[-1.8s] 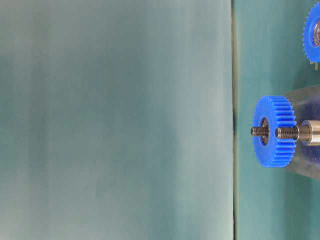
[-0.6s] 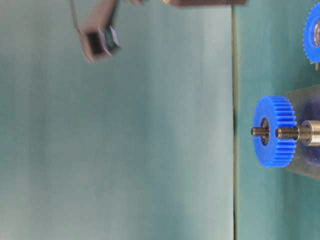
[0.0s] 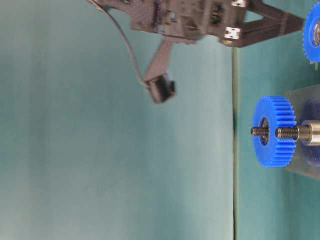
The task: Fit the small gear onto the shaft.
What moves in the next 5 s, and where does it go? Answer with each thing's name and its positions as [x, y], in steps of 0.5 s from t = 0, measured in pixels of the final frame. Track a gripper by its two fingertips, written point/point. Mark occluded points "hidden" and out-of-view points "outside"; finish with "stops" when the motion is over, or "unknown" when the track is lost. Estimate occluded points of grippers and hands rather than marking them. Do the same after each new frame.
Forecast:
small blue gear: [318, 32] [318, 32] [318, 32] [289, 62] [249, 102] [274, 129] [279, 133] [285, 133] [290, 133] stops
robot's right gripper: [306, 28]/[285, 22] outside/[297, 29] outside/[309, 28] [305, 40]/[296, 37] [240, 107]/[236, 101] [267, 139]/[260, 131] [273, 136]/[265, 129] [278, 144]/[262, 127] [248, 157]/[243, 147] [262, 135]/[262, 135] [273, 93]/[273, 93]

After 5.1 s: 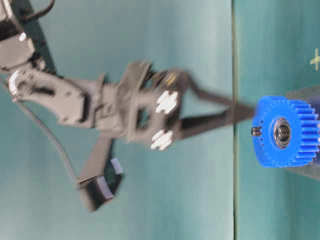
robot's right gripper: [253, 114]/[253, 113] [271, 144]/[270, 143] [275, 104]/[275, 104] [257, 146]/[256, 146] [268, 121]/[268, 121] [232, 129]/[232, 129] [263, 139]/[263, 138] [295, 84]/[295, 84] [256, 126]/[256, 126] [272, 148]/[271, 148] [269, 120]/[269, 119]

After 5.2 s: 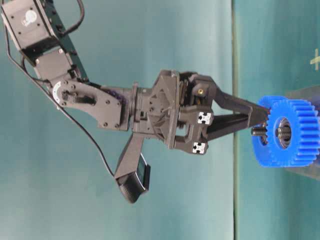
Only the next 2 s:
robot's right gripper: [271, 114]/[271, 113] [261, 126]/[261, 125] [302, 93]/[302, 92] [243, 127]/[243, 126] [265, 136]/[265, 135]

